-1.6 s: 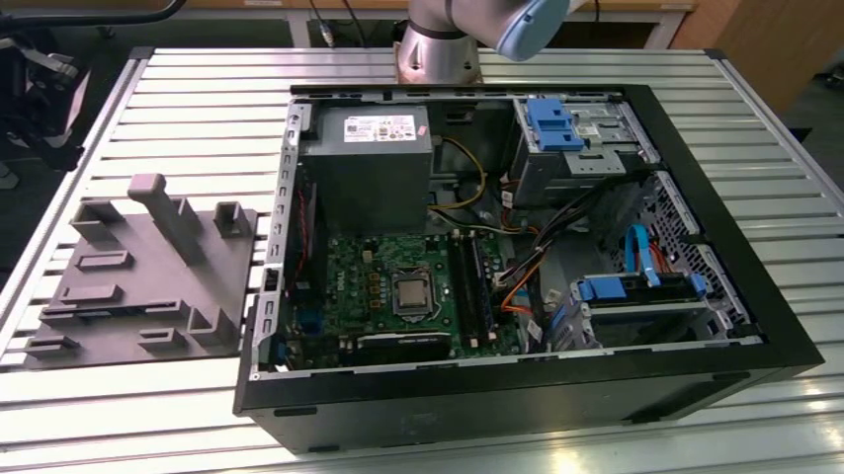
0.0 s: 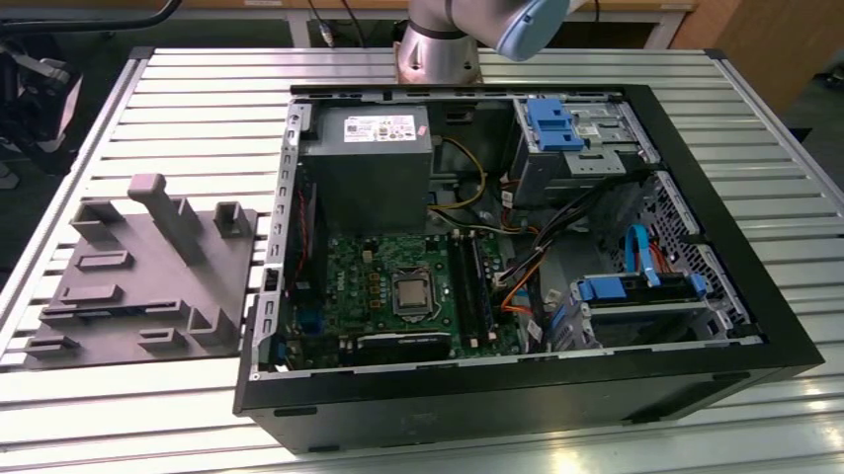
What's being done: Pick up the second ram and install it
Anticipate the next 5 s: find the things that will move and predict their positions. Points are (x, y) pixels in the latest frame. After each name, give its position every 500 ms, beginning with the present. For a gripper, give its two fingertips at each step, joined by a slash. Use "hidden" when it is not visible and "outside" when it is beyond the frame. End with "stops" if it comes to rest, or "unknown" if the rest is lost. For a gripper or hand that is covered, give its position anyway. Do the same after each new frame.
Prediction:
gripper: (60, 165)/(60, 165) (59, 166)/(58, 166) (57, 167)/(56, 167) (56, 168)/(55, 168) (54, 170)/(53, 170) (53, 171)/(52, 171) (51, 172)/(50, 172) (49, 173)/(49, 173) (48, 175)/(47, 175) stops

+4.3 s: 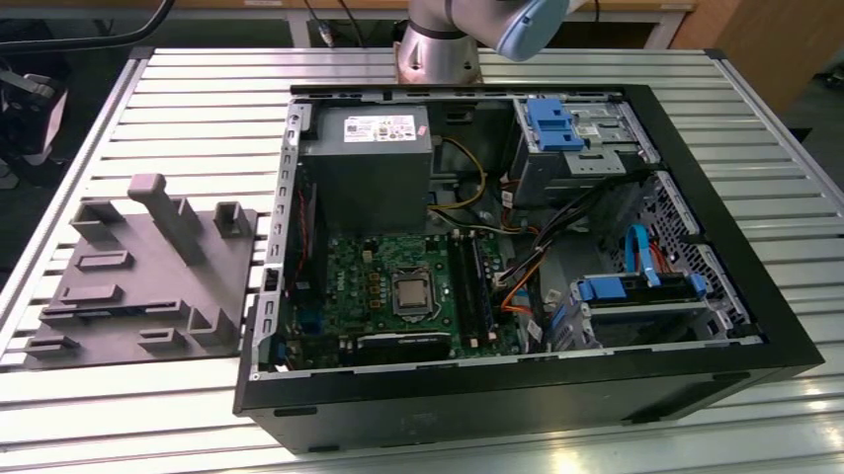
gripper: (47, 177)/(47, 177) (47, 179)/(46, 179) (46, 181)/(45, 181) (45, 184)/(45, 184) (45, 187)/(45, 187) (45, 189)/(44, 189) (45, 191)/(44, 191) (44, 193)/(43, 193) stops

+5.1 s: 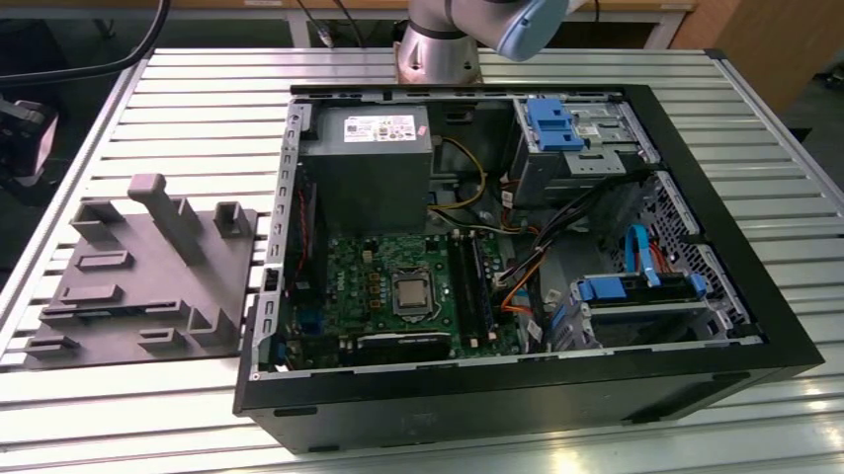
gripper: (40, 197)/(39, 197) (38, 198)/(38, 198) (37, 199)/(37, 199) (37, 201)/(36, 201) (37, 204)/(36, 204) (36, 208)/(36, 208) (36, 211)/(35, 211) (36, 214)/(35, 214) (36, 217)/(35, 217) stops

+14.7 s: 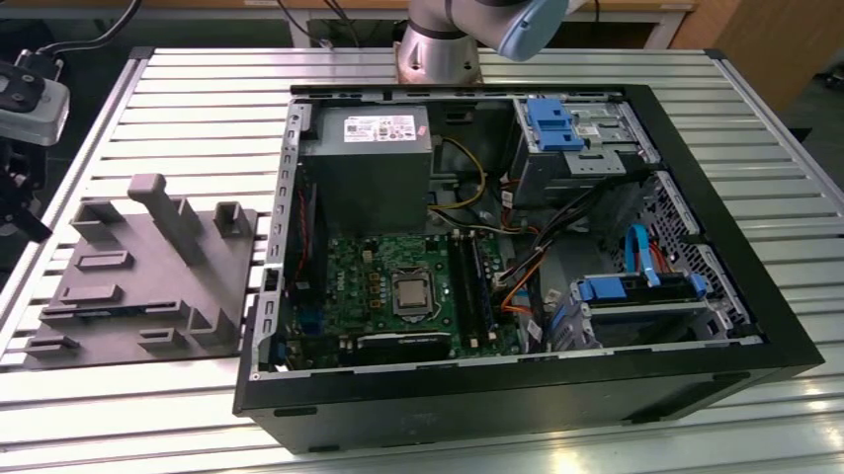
gripper: (34, 234)/(34, 235) (36, 236)/(35, 237) (36, 238)/(36, 239) (37, 240)/(37, 240) (37, 240)/(37, 240) (39, 241)/(39, 241) (41, 243)/(41, 243) (44, 245)/(44, 246) (47, 248)/(47, 249) (50, 251)/(50, 251) (53, 253)/(52, 253)

